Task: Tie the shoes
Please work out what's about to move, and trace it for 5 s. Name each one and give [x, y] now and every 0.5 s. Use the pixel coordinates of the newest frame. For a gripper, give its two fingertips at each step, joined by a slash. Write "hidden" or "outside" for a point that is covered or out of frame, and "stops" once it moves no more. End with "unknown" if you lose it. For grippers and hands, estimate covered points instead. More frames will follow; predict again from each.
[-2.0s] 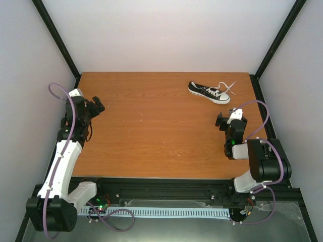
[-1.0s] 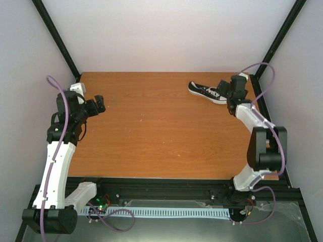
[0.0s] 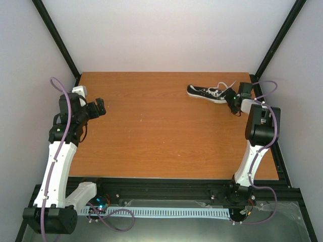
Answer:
black and white sneaker: [208, 94] [207, 92] [207, 86] [185, 92] [145, 120] [159, 148] [163, 144] stops
white shoelace: [219, 90] [217, 89] [215, 84] [189, 89] [140, 114] [152, 142] [154, 139] [154, 139] [154, 139] [154, 139] [158, 141]
robot's left gripper: [82, 106]/[102, 101] [81, 106]/[102, 101] [80, 107]/[101, 101] [78, 107]/[99, 102] [78, 108]/[99, 102] [81, 108]/[102, 103] [84, 109]/[105, 104] [91, 107]/[109, 102] [87, 107]/[106, 101] stops
robot's right gripper: [221, 95]/[230, 106] [221, 98]/[222, 100] [232, 90]/[234, 92] [197, 89]/[200, 90] [160, 110]/[162, 109] [170, 133]/[172, 132] [165, 127]/[172, 125] [165, 112]/[180, 107] [156, 125]/[164, 121] [161, 123]/[161, 122] [184, 124]/[184, 124]

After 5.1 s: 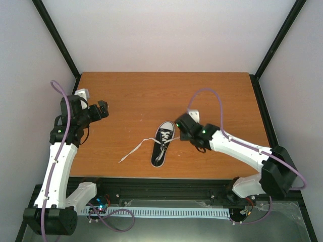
white shoelace: [158, 142] [161, 143] [161, 143] [161, 143] [161, 143] [164, 141] [170, 135] stops
robot's left gripper: [87, 109]/[106, 104] [86, 110]/[105, 104] [79, 111]/[99, 104] [77, 113]/[97, 105] [78, 113]/[98, 106] [91, 106]/[109, 102] [141, 113]/[153, 118] [164, 126]/[171, 134] [169, 125]/[173, 130] [175, 127]/[175, 128] [167, 128]/[167, 128]
robot's right gripper: [189, 129]/[189, 129] [173, 129]/[189, 128] [133, 152]/[142, 142] [124, 161]/[128, 148] [123, 155]/[123, 154] [130, 133]/[130, 133] [169, 109]/[169, 109] [172, 106]/[172, 106] [173, 106]/[173, 106] [177, 105]/[177, 105] [174, 112]/[189, 115]

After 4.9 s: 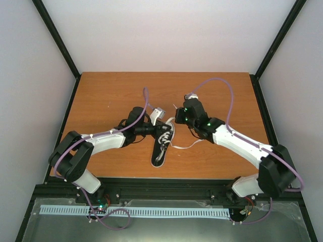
white shoelace: [172, 135] [169, 140] [169, 140] [169, 140] [169, 138] [169, 135] [168, 134] [168, 133] [166, 131] stops
robot's left gripper: [171, 128]/[171, 128] [163, 132]/[163, 133] [162, 131]/[163, 131] [162, 130]/[163, 130] [163, 131]/[163, 131] [166, 134]/[167, 135] [168, 136]/[170, 137] [168, 136]/[172, 138] [168, 133]/[174, 138] [169, 131]/[174, 137] [171, 137]/[173, 138]
robot's right gripper: [177, 110]/[180, 111] [184, 121]/[201, 125] [186, 141]/[202, 146] [189, 141]/[196, 143] [191, 142]/[191, 142] [182, 118]/[183, 118] [175, 114]/[175, 114] [173, 112]/[173, 112] [171, 108]/[171, 108] [165, 106]/[165, 106] [164, 104]/[164, 104]

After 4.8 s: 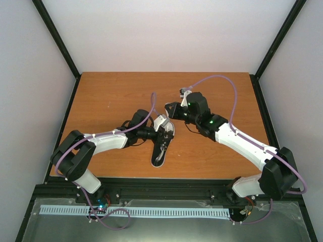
white shoelace: [165, 131] [163, 132] [163, 135] [164, 138] stops
robot's left gripper: [171, 135]/[174, 138] [171, 139]/[172, 139] [170, 140]/[170, 140] [167, 138]/[168, 138] [168, 139]/[168, 140] [168, 140]/[168, 140] [167, 141]/[167, 141] [168, 139]/[168, 139] [168, 139]/[168, 139] [168, 140]/[168, 140] [167, 136]/[169, 136]
robot's right gripper: [166, 106]/[166, 106] [159, 105]/[159, 105] [152, 109]/[160, 110] [165, 117]/[175, 115] [158, 135]/[163, 127] [154, 140]/[158, 133] [155, 144]/[158, 137] [156, 147]/[159, 141] [157, 146]/[159, 143] [159, 147]/[160, 145] [160, 145]/[161, 144]

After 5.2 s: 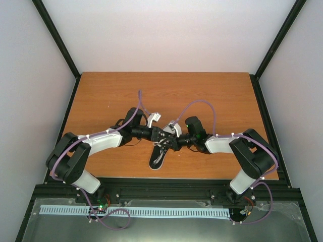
robot's left gripper: [166, 135]/[168, 136] [159, 136]/[165, 138] [149, 129]/[156, 133] [158, 140]/[162, 144] [159, 140]/[163, 144] [159, 139]/[162, 143] [161, 136]/[161, 136] [157, 139]/[157, 139] [155, 140]/[155, 140] [146, 138]/[146, 138] [144, 139]/[145, 139]
robot's right gripper: [161, 144]/[161, 144] [162, 143]/[162, 143] [163, 142]/[163, 142] [164, 142]/[164, 142] [164, 142]/[164, 141] [163, 142]/[163, 142] [163, 142]/[163, 142] [164, 140]/[164, 140] [165, 141]/[165, 141] [165, 138]/[172, 134] [170, 141]/[176, 139]

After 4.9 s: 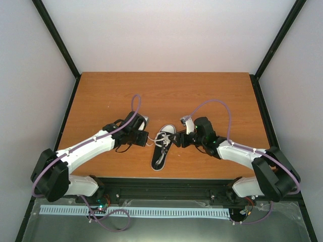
white shoelace: [160, 141] [160, 141] [160, 141] [161, 141] [161, 139] [164, 140] [166, 141] stops
robot's left gripper: [145, 138]/[145, 138] [144, 139]/[145, 139] [145, 139]/[145, 139] [145, 139]/[146, 139] [145, 139]/[145, 139] [137, 138]/[137, 138] [132, 138]/[132, 138] [130, 142]/[130, 142] [124, 140]/[137, 139] [137, 137]/[146, 138] [115, 131]/[130, 127]
robot's right gripper: [169, 137]/[176, 134] [170, 144]/[174, 142] [168, 144]/[172, 142] [167, 142]/[169, 140] [169, 139]/[169, 139] [196, 135]/[196, 135] [219, 138]/[219, 138] [217, 149]/[217, 149] [215, 143]/[228, 151] [201, 140]/[216, 147] [195, 137]/[209, 142]

